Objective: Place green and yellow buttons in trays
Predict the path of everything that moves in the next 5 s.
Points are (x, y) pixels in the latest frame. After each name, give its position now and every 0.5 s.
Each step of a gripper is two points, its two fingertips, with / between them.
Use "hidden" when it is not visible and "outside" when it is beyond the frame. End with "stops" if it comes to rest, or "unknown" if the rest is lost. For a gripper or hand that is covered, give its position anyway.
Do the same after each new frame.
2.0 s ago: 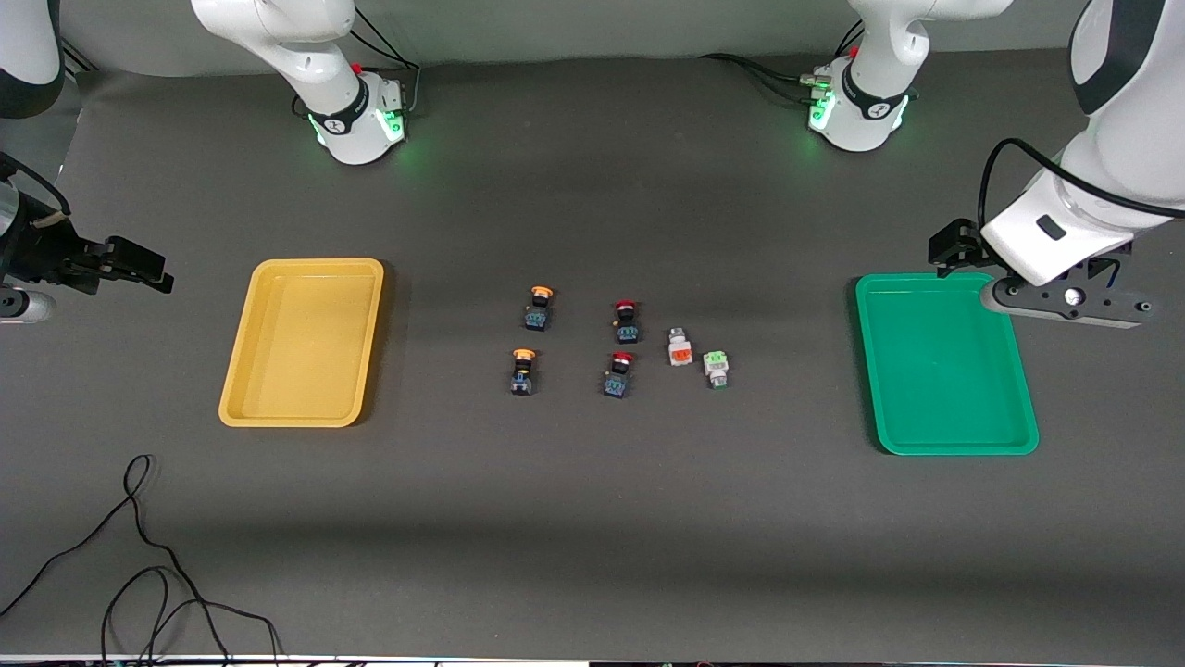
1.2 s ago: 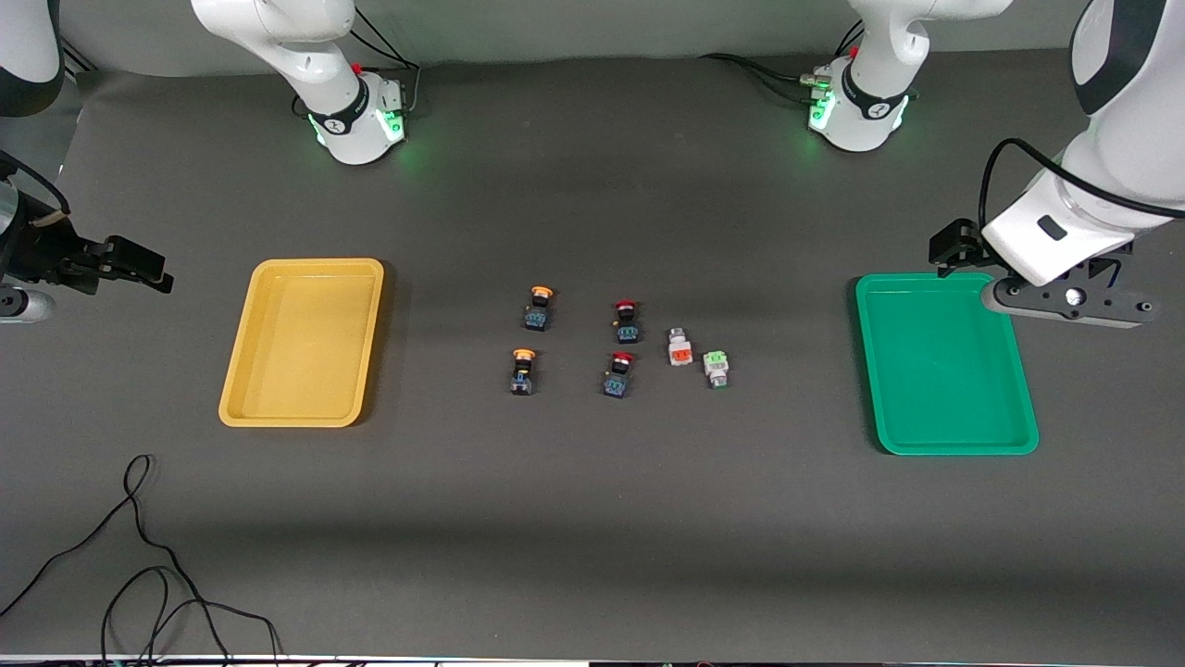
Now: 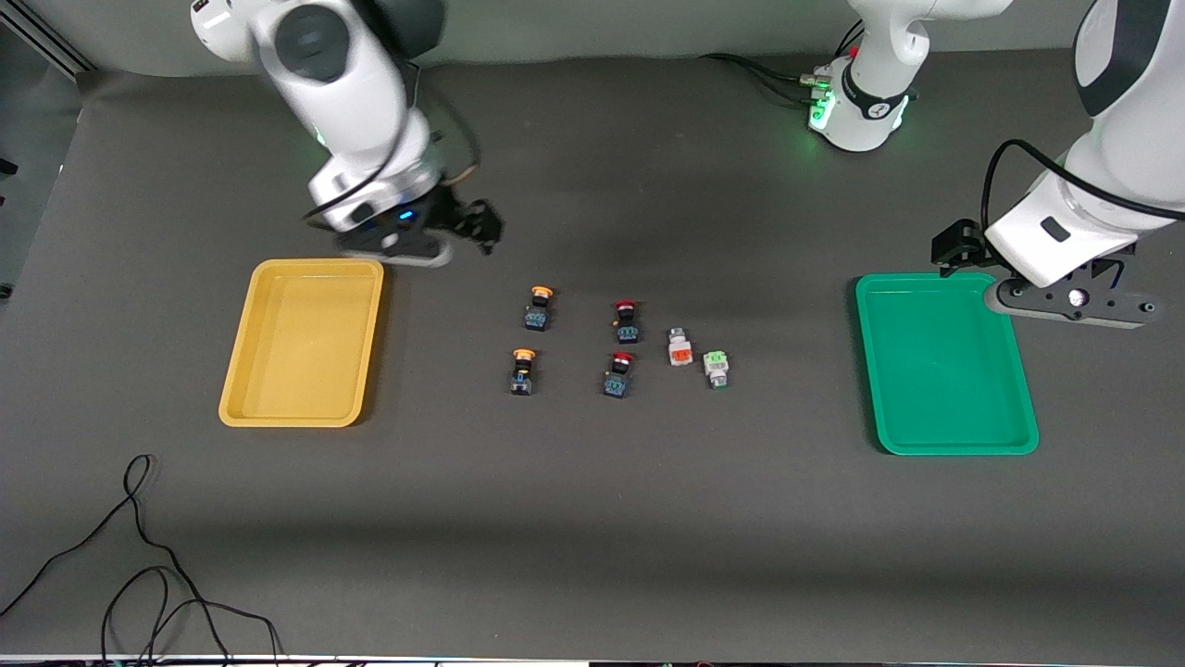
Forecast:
yellow-capped black button: (539, 308) (539, 308) (539, 308) hidden hidden hidden hidden hidden (204, 352) (225, 341) (265, 345)
white and green button: (715, 369) (715, 369) (715, 369) (715, 369) hidden hidden hidden hidden hidden hidden (973, 353)
robot's left gripper: (946, 271)/(1029, 280) (946, 270)/(1028, 279) (877, 287)/(952, 292) (757, 338)/(819, 338) (727, 369)/(781, 368) (702, 374)/(751, 371) (697, 364)/(744, 360) (699, 365)/(721, 363) (725, 349)/(747, 346) (824, 317)/(853, 314) (956, 332)/(986, 335)
robot's right gripper: (426, 245)/(486, 250) (483, 238)/(540, 244) (494, 295)/(545, 302) (507, 319)/(553, 325) (510, 314)/(553, 319) (525, 321)/(544, 323) (504, 307)/(528, 310) (369, 354)/(396, 352) (214, 376)/(238, 369) (218, 354)/(240, 348) (259, 357)/(279, 351)

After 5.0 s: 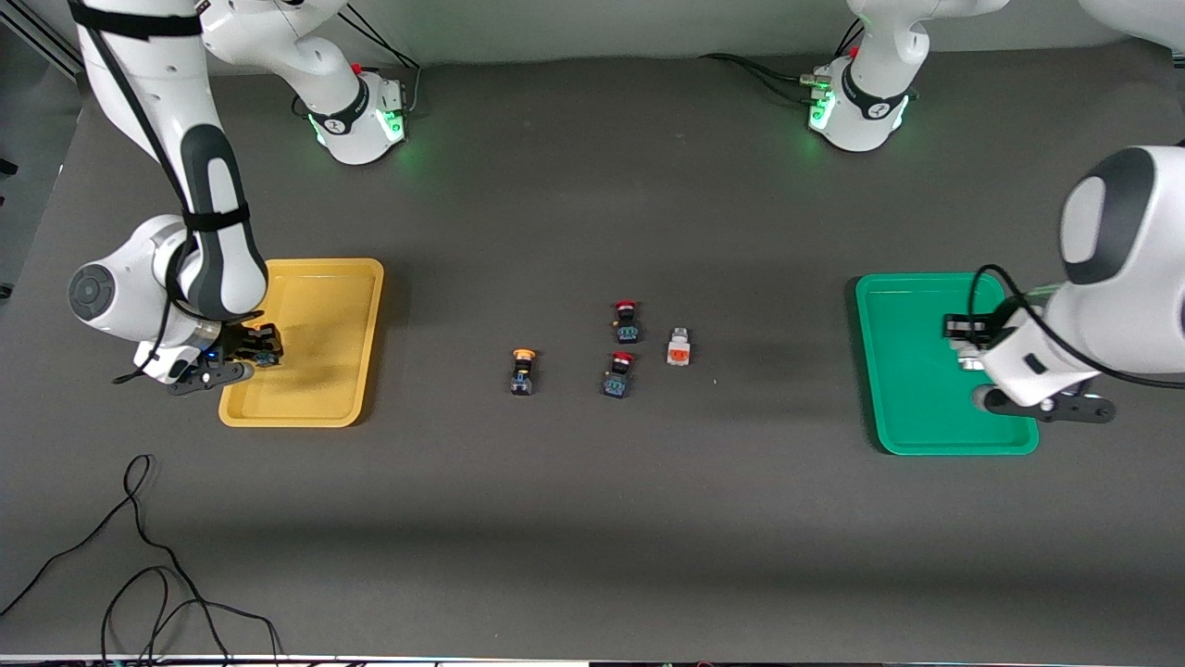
yellow-capped black button: (522, 371) (522, 371) (522, 371) (522, 371) (522, 371) hidden hidden hidden (541, 365) (507, 337) (376, 337)
white and green button: (970, 352) (1017, 367) (996, 366) (967, 355) (971, 352) (967, 352) stops
robot's left gripper: (952, 332)/(982, 334) (1001, 347)/(1029, 353) (980, 353)/(1004, 358) (956, 347)/(978, 352) (949, 346)/(969, 346) (946, 347)/(979, 347) (954, 335)/(1012, 338) (828, 339)/(888, 333) (704, 357)/(756, 349) (666, 360)/(714, 353) (662, 353)/(707, 349)
robot's right gripper: (258, 357)/(278, 351) (244, 365)/(287, 353) (204, 382)/(256, 364) (246, 390)/(302, 377) (441, 356)/(499, 358) (472, 371)/(525, 376) (495, 388)/(544, 391) (505, 388)/(544, 390) (515, 391)/(532, 391) (500, 363)/(519, 363) (371, 368)/(391, 364)

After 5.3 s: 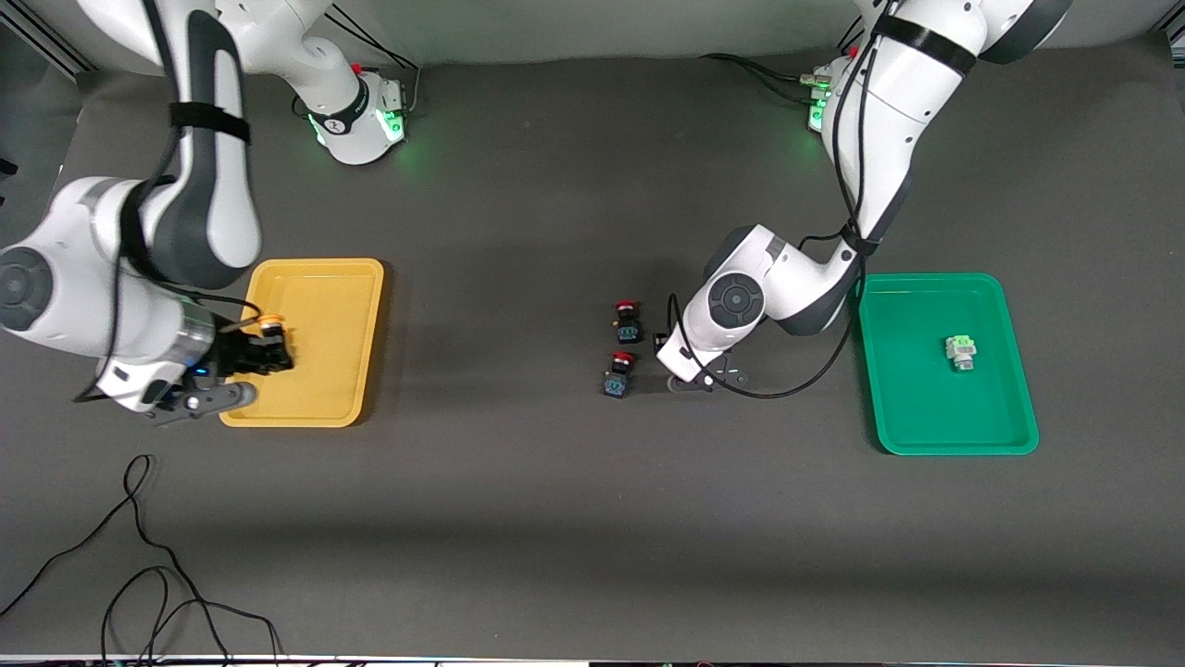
yellow-capped black button: (269, 343) (285, 342) (326, 343) (342, 348) stops
white and orange button: hidden hidden (746, 339) (896, 329) (910, 339) (914, 351) (916, 361) stops
robot's left gripper: (666, 351)/(701, 348) (681, 350)/(702, 347) (755, 339)/(780, 336) (884, 334)/(913, 334) (976, 356)/(1003, 359) (927, 364)/(950, 366) (903, 361)/(924, 364) (902, 359)/(949, 365) (945, 327)/(1008, 335) (1006, 274)/(1086, 281) (1014, 261)/(1098, 270)
robot's right gripper: (269, 368)/(288, 363) (282, 368)/(300, 365) (320, 360)/(337, 357) (317, 364)/(349, 358) (283, 373)/(334, 362) (246, 355)/(303, 342) (210, 335)/(275, 323) (184, 310)/(253, 302) (137, 293)/(203, 287) (123, 280)/(189, 275) (100, 284)/(166, 280)

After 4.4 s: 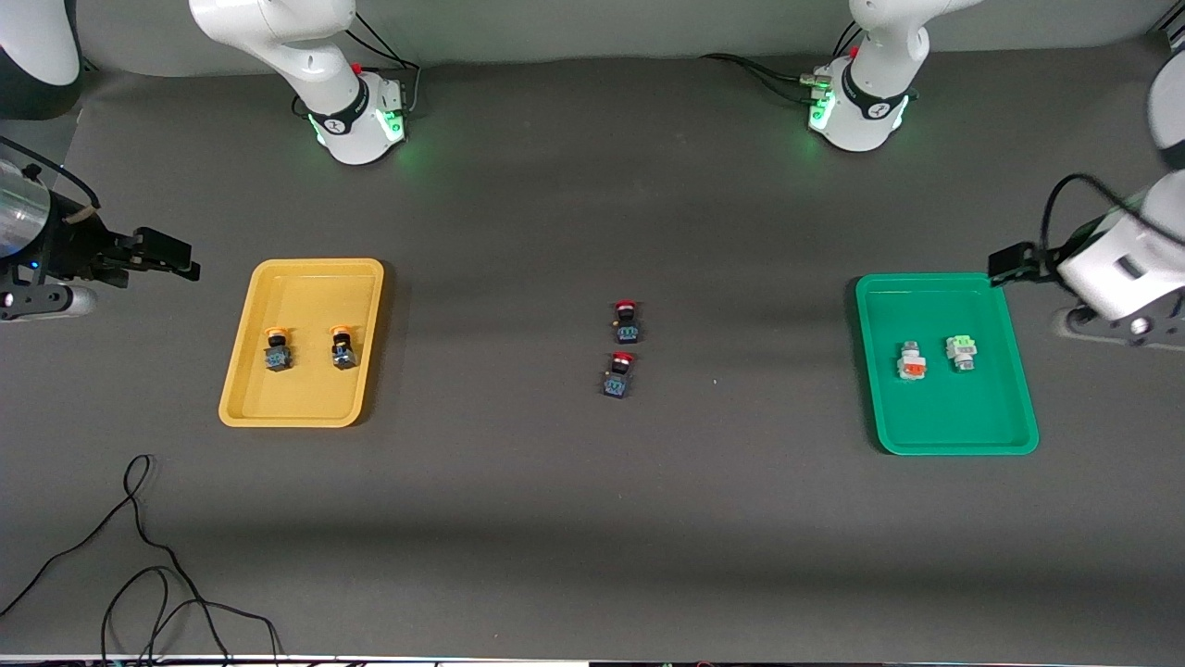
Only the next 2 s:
robot's left gripper: (997, 280)/(1075, 287) (1014, 259)/(1098, 268) (1001, 261)/(1083, 271) (984, 259)/(1068, 269) (970, 257)/(1051, 268)
robot's right gripper: (129, 281)/(195, 275) (98, 283)/(165, 280) stops

